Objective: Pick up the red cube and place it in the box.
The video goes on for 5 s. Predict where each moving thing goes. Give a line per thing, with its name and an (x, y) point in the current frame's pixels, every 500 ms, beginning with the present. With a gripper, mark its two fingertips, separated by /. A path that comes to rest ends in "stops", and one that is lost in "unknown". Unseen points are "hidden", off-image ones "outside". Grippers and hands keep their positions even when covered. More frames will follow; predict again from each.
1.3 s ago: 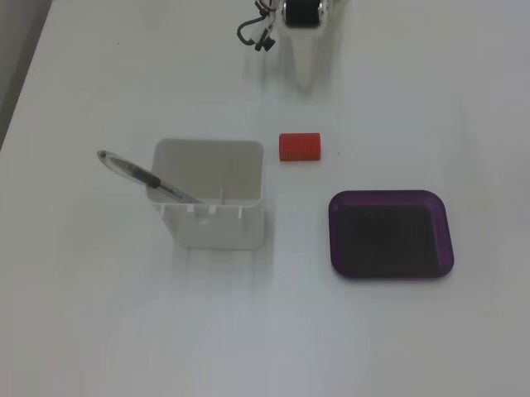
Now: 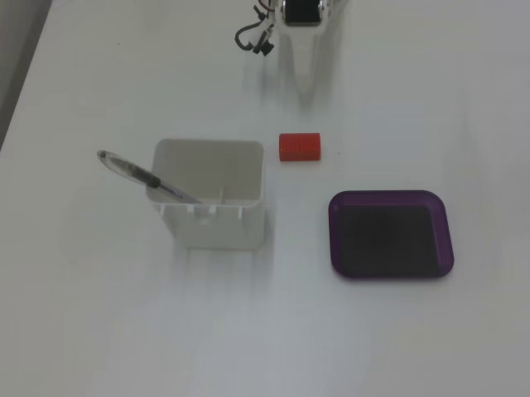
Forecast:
red cube: (300, 146) (300, 146) (300, 146) (300, 146) (300, 146) (300, 146) (332, 120) (372, 84) (403, 86) (406, 153) (391, 200)
gripper: (299, 86)/(299, 86) (299, 80)/(298, 81) (299, 75)/(296, 86) (298, 109)/(294, 131) (297, 129)/(293, 151) (296, 136)/(293, 157) (324, 122)/(324, 128) (367, 75)/(368, 80) (397, 84)/(398, 88) (405, 160)/(405, 166) (389, 194)/(389, 199)

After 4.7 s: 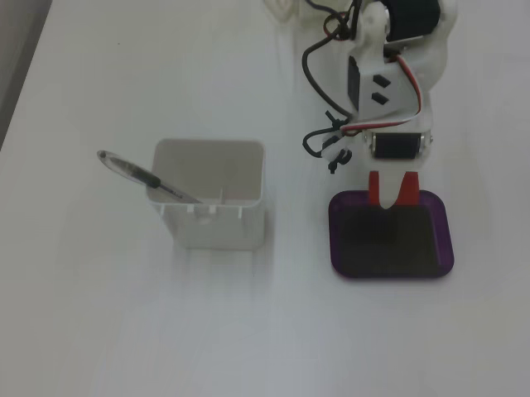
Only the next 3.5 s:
red cube: (393, 189) (390, 208) (388, 213) (388, 210) (386, 214) stops
gripper: (389, 185)/(390, 190) (385, 201)/(385, 207) (385, 205)/(385, 211) (383, 201)/(383, 209) (384, 195)/(385, 212) (401, 156)/(402, 174) (380, 49)/(382, 63) (302, 58)/(299, 67)

